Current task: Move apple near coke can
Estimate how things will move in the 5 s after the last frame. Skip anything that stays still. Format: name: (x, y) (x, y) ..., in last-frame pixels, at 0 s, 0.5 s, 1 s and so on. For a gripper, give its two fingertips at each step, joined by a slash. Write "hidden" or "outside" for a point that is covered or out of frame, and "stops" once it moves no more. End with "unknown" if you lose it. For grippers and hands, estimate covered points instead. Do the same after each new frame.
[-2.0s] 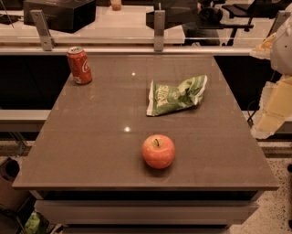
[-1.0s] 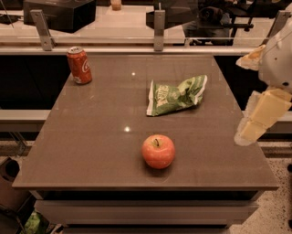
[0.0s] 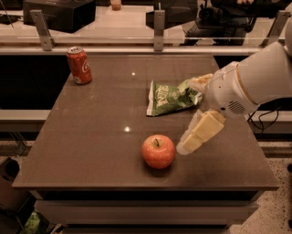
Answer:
red apple: (158, 152) (158, 152) (158, 152) (158, 152) (158, 152) (158, 152) (158, 152) (155, 148) (153, 147) (150, 146) (153, 139)
robot gripper: (180, 151)/(188, 84) (170, 160)/(179, 97) (166, 170)/(175, 108) (164, 176)/(172, 111) (164, 182)/(170, 112) (156, 182)/(163, 113) (149, 181)/(156, 115) (140, 171)/(149, 124) (137, 166)/(145, 129) (136, 164)/(143, 131) (139, 155)/(146, 125)

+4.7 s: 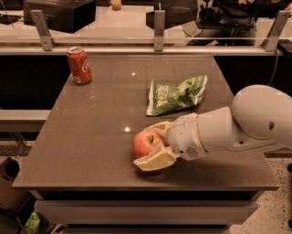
red apple: (149, 146) (154, 135) (160, 124) (161, 95) (156, 66) (137, 52) (112, 53) (103, 62) (103, 63) (103, 66) (102, 71)
robot gripper: (136, 163)/(143, 132) (140, 152)/(148, 121) (145, 140)/(152, 110) (146, 110)/(154, 81) (142, 82)/(151, 55) (125, 70)/(135, 45) (103, 71)/(112, 47) (94, 77)/(103, 53) (94, 78)/(104, 55) (95, 81)/(104, 58) (94, 85)/(102, 63)

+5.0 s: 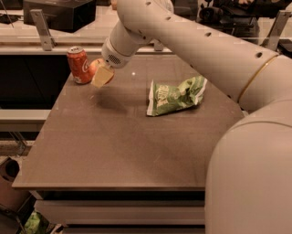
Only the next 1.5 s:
red apple: (102, 71) (100, 76) (99, 81) (98, 84)
robot gripper: (94, 85)/(102, 63) (92, 89)/(101, 68) (91, 94)/(100, 72) (91, 96)/(99, 75)

